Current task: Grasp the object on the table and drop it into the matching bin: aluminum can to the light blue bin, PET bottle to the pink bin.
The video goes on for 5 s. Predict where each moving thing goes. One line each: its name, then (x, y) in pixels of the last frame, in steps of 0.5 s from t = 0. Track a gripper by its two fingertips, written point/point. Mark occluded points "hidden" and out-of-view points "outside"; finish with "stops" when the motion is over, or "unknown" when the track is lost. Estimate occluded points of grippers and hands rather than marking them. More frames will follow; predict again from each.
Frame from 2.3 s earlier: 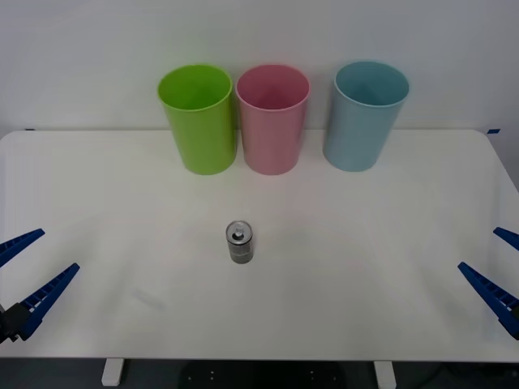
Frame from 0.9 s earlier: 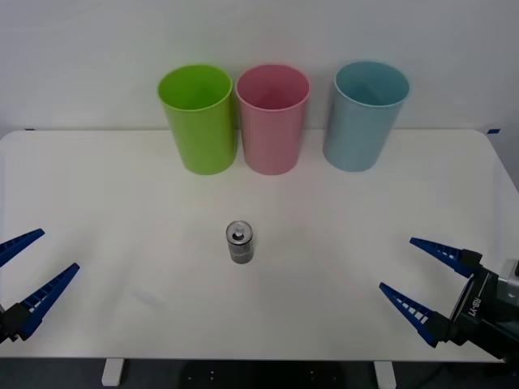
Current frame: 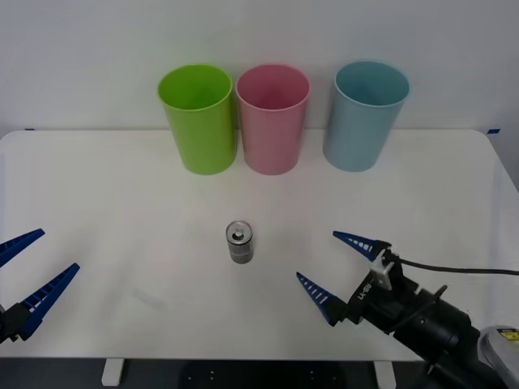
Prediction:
silver aluminum can: (240, 241) (240, 241) (240, 241) (240, 241) (240, 241) (240, 241) (240, 238) (252, 224) (279, 199) (321, 160) (360, 123)
robot's right gripper: (304, 273)/(338, 235) (269, 267)/(305, 232) (248, 262)/(283, 229) (232, 259)/(266, 227) (219, 254)/(253, 223) (222, 248)/(245, 226) (234, 237)/(236, 235) (242, 222)/(244, 220) (265, 198)/(267, 197) (309, 155)/(311, 154) (346, 116)/(348, 115)

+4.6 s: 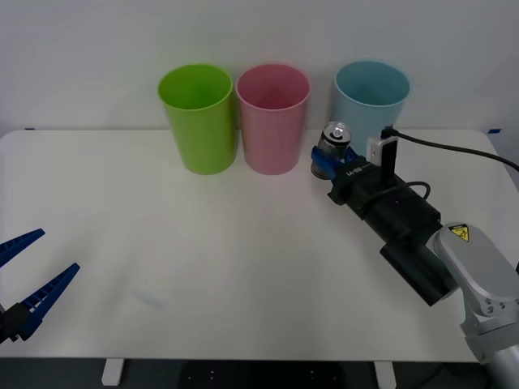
silver aluminum can: (331, 151) (367, 116) (398, 80) (410, 44) (404, 32) (395, 38) hidden hidden hidden hidden hidden
robot's right gripper: (318, 146)/(320, 145) (353, 109)/(355, 108) (383, 72)/(386, 71) (400, 35)/(402, 34) (393, 27)/(396, 27) (382, 29)/(396, 28) (362, 35)/(407, 25) (360, 46)/(406, 35) (368, 88)/(411, 71) (389, 156)/(429, 129) (407, 222)/(448, 184)

